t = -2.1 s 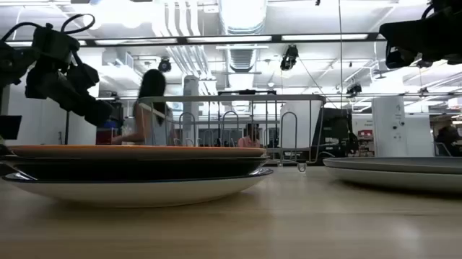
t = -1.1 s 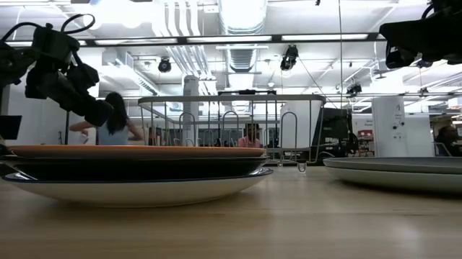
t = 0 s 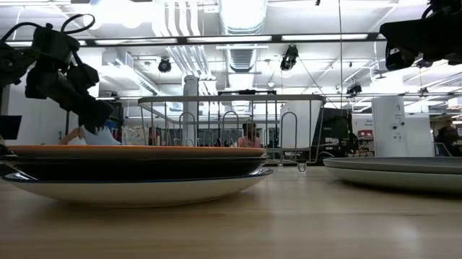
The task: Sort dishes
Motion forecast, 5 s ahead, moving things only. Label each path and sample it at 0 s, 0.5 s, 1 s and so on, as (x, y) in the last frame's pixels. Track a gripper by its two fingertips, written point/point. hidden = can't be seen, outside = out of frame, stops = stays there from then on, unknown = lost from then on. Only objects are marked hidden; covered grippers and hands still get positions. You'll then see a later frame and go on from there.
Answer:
robot's left gripper: (91, 108)/(91, 108) (91, 108)/(91, 108) (92, 108)/(92, 108) (124, 97)/(124, 97) (143, 27)/(143, 27) (148, 25)/(148, 25) (180, 3)/(180, 3) (188, 5)/(188, 5) (193, 11)/(193, 11) (197, 14)/(197, 14) (197, 18)/(197, 18)
robot's right gripper: (381, 30)/(381, 30) (382, 18)/(382, 18) (366, 34)/(366, 34) (360, 49)/(360, 49) (359, 55)/(359, 55) (358, 64)/(358, 64) (347, 38)/(347, 38) (381, 93)/(381, 93) (390, 127)/(390, 127) (387, 148)/(382, 145) (369, 149)/(364, 148)

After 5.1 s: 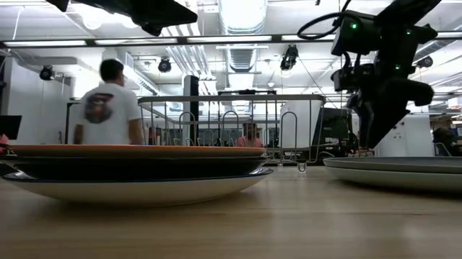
gray plate: (417, 168) (417, 167) (417, 169) (408, 163) (378, 136) (340, 110) (313, 94) (311, 83) (313, 87) (286, 68) (240, 32)
robot's left gripper: (197, 18)/(197, 18) (195, 23)/(195, 23) (195, 23)/(195, 23) (197, 18)/(197, 18) (201, 7)/(201, 7) outside (246, 36)/(257, 23) (248, 46)/(260, 36) (254, 50)/(258, 46) (248, 35)/(248, 35) outside
robot's right gripper: (369, 148)/(363, 147) (381, 172)/(372, 170) (373, 166)/(373, 166) (368, 155)/(368, 155) (346, 112)/(346, 112) (322, 50)/(322, 50) (312, 39)/(312, 39) (306, 14)/(306, 14) (291, 9)/(291, 9) outside outside

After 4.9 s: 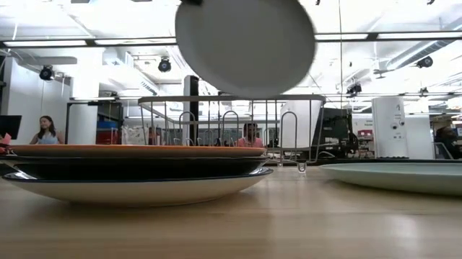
gray plate: (245, 35) (219, 22) (214, 23) (221, 55) (218, 80) (208, 93) (199, 103) (188, 109) (176, 110) stops
robot's left gripper: (201, 3)/(201, 3) outside outside outside outside outside outside outside outside outside outside
robot's right gripper: outside (278, 8)/(278, 16) (244, 22)/(243, 24) (239, 30)/(239, 30) (225, 59)/(225, 59) (216, 67)/(216, 67) (215, 74)/(212, 71) (206, 65)/(201, 59) (217, 49)/(213, 43) (263, 34)/(261, 39) (284, 25)/(282, 32)

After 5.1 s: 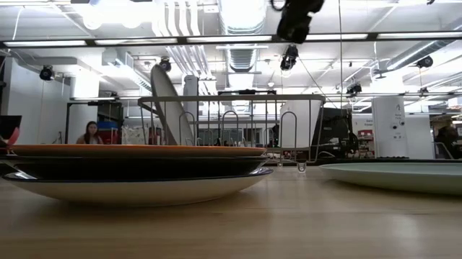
pale green plate: (418, 178) (418, 178) (418, 178) (418, 178) (413, 184) (411, 186) (411, 186) (414, 184) (414, 173) (412, 162) (407, 155)
robot's left gripper: outside outside outside (215, 7)/(215, 1) (238, 21)/(242, 15) (266, 29)/(268, 17) (266, 34)/(270, 23) (267, 36)/(272, 25) (301, 63)/(311, 53) (309, 42)/(320, 29) (299, 75)/(314, 60)
robot's right gripper: (286, 23)/(284, 30) (340, 55)/(340, 61) (415, 117)/(420, 119) (412, 163)/(415, 165) (381, 175)/(381, 175) (408, 136)/(407, 136) (424, 149)/(425, 151) (433, 175)/(432, 175) (420, 182)/(419, 182) (402, 166)/(402, 166) (365, 99)/(365, 99)

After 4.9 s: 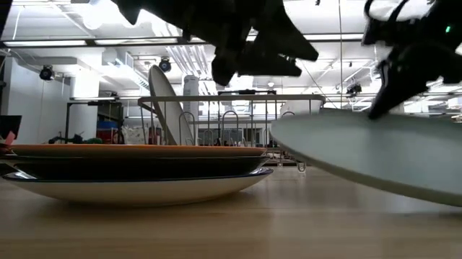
pale green plate: (408, 159) (404, 137) (409, 128) (409, 118) (391, 110) (373, 98) (348, 71) (291, 35) (239, 7) (212, 21) (195, 49)
robot's left gripper: (302, 69)/(316, 55) (292, 85)/(312, 68) (298, 79)/(315, 59) (297, 92)/(312, 73) (309, 74)/(317, 61) (313, 59)/(313, 59) (303, 42)/(303, 42) outside outside outside (187, 22)/(188, 22)
robot's right gripper: (369, 114)/(369, 114) (363, 67)/(363, 67) (361, 60)/(361, 60) (361, 31)/(361, 31) (355, 22)/(355, 22) (357, 15)/(358, 16) outside/(371, 6) outside/(361, 8) outside outside/(347, 9) (336, 35)/(335, 41)

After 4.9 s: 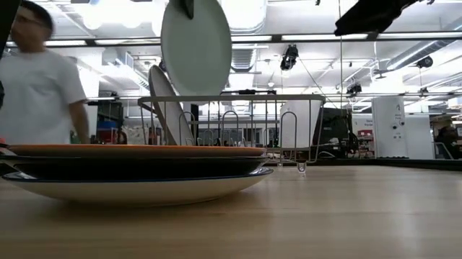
pale green plate: (196, 46) (191, 60) (192, 67) (193, 73) (190, 82) (188, 92) (184, 107) stops
robot's left gripper: (188, 16)/(189, 17) (185, 31)/(186, 31) (186, 36)/(187, 36) (186, 42)/(187, 42) (184, 53)/(185, 53) (182, 54)/(187, 55) (180, 50)/(192, 52) (190, 30)/(200, 30) (128, 11)/(129, 2) (89, 123)/(84, 128) (69, 157)/(61, 167)
robot's right gripper: (335, 28)/(334, 35) (339, 45)/(338, 51) (339, 44)/(338, 51) (340, 46)/(339, 52) (340, 47)/(340, 53) (341, 48)/(340, 54) (341, 47)/(340, 54) (346, 47)/(342, 55) (346, 49)/(338, 68) (317, 85)/(318, 108) (288, 119)/(296, 146)

